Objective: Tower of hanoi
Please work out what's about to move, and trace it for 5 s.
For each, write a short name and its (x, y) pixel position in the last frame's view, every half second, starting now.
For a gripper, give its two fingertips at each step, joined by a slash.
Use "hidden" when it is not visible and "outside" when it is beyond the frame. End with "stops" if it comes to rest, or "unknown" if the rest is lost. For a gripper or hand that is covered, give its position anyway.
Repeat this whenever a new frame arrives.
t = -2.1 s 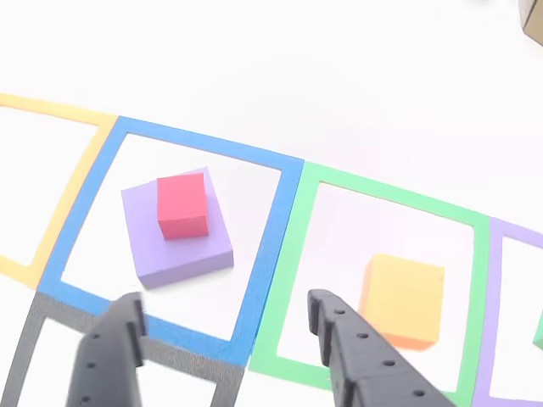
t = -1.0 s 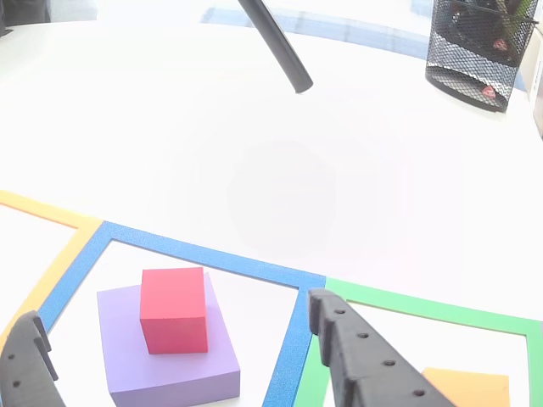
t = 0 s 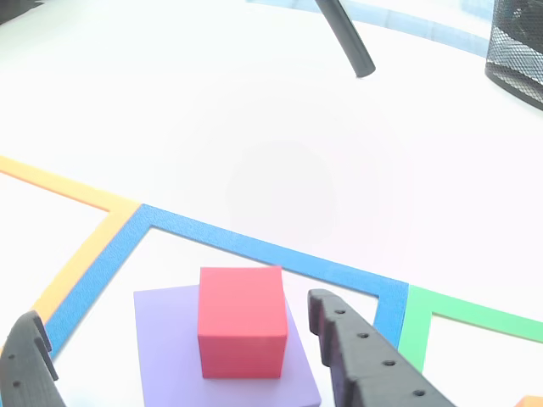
red cube: (242, 322) (248, 340) (250, 342) (252, 331) (255, 318) (267, 316) stops
orange square block: (535, 404) hidden hidden (540, 405) (540, 403) (540, 403) (540, 403) hidden (240, 287) (160, 330) (80, 372)
black robot gripper: (31, 315)/(317, 293) (70, 305)/(317, 293) (91, 301)/(317, 293) (147, 295)/(317, 293) (191, 293)/(317, 293) (212, 293)/(321, 293) stops

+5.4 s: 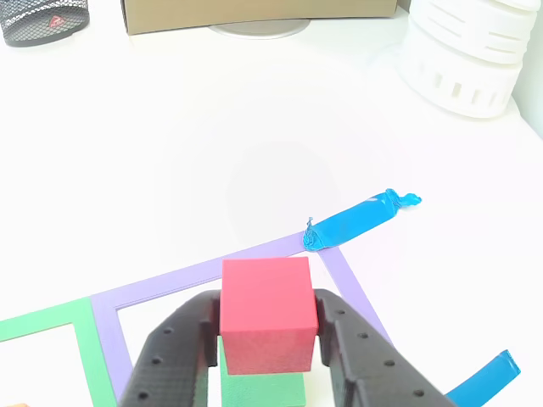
red cube: (268, 315) (268, 315) (268, 315) (268, 315) (268, 315) (268, 315) (267, 310) (252, 332) (263, 332) (363, 285) (393, 197)
orange square block: (15, 405) hidden hidden hidden hidden hidden hidden hidden (38, 389) (180, 325) (234, 221)
black robot gripper: (214, 293)/(322, 293) (214, 293)/(322, 293) (214, 293)/(322, 293) (214, 293)/(322, 293) (214, 293)/(322, 293) (214, 293)/(322, 293) (168, 294)/(322, 293) (174, 294)/(319, 293) (223, 294)/(317, 293) (258, 296)/(317, 293) (242, 295)/(317, 293)

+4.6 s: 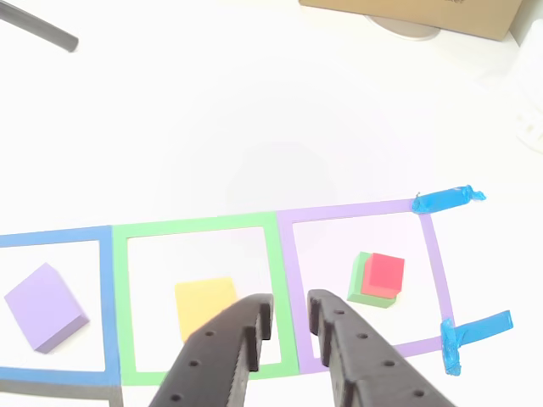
red cube: (383, 276) (395, 177) (435, 206) (458, 249) (465, 246) (499, 258) (534, 242) (541, 246) (541, 236) (541, 231) (531, 251)
orange square block: (208, 312) (240, 198) (221, 245) (196, 310) (180, 316) (175, 338) (199, 320) (197, 332) (216, 321) (225, 315) (228, 314)
black robot gripper: (266, 297)/(317, 293) (236, 294)/(317, 293) (112, 298)/(317, 293) (35, 314)/(317, 293) (33, 314)/(317, 293) (33, 314)/(317, 293) (33, 314)/(317, 293) (33, 314)/(317, 293) (54, 308)/(317, 293) (106, 300)/(317, 293) (138, 296)/(318, 293)

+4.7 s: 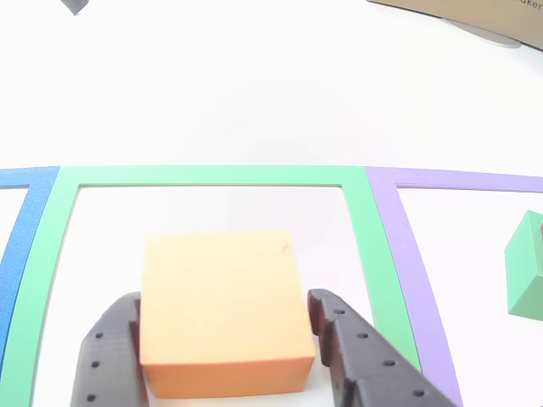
red cube: (541, 231) (524, 265) (506, 299) (496, 330) (517, 347) (539, 364) hidden hidden hidden hidden hidden
orange square block: (226, 315) (229, 313) (233, 312) (236, 310) (236, 311) (236, 311) (236, 311) (236, 311) (236, 311) (234, 313) (232, 315)

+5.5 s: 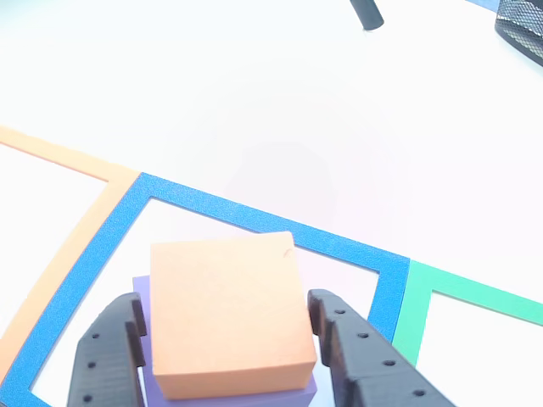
red cube: hidden hidden hidden (458, 264) (321, 165) (267, 194) (238, 257) (209, 321) (208, 338) (224, 325) (240, 313)
orange square block: (231, 316) (232, 365) (176, 336) (91, 244) (30, 230) (2, 270) hidden hidden hidden hidden hidden
black robot gripper: (132, 296)/(317, 293) (87, 302)/(317, 293) (172, 300)/(317, 293) (264, 297)/(317, 293) (256, 296)/(317, 293) (219, 296)/(317, 293) (163, 298)/(317, 293) (107, 301)/(317, 293) (93, 300)/(317, 293) (107, 298)/(317, 293) (124, 296)/(318, 293)

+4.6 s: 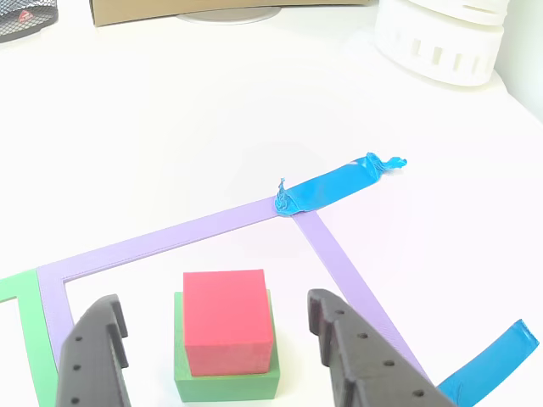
red cube: (227, 322) (244, 311) (260, 300) (267, 295) stops
orange square block: hidden hidden hidden hidden hidden hidden hidden (21, 202) (10, 233) hidden hidden
black robot gripper: (110, 298)/(317, 293) (128, 296)/(319, 293) (146, 295)/(320, 293) (189, 294)/(322, 293) (214, 293)/(322, 293) stops

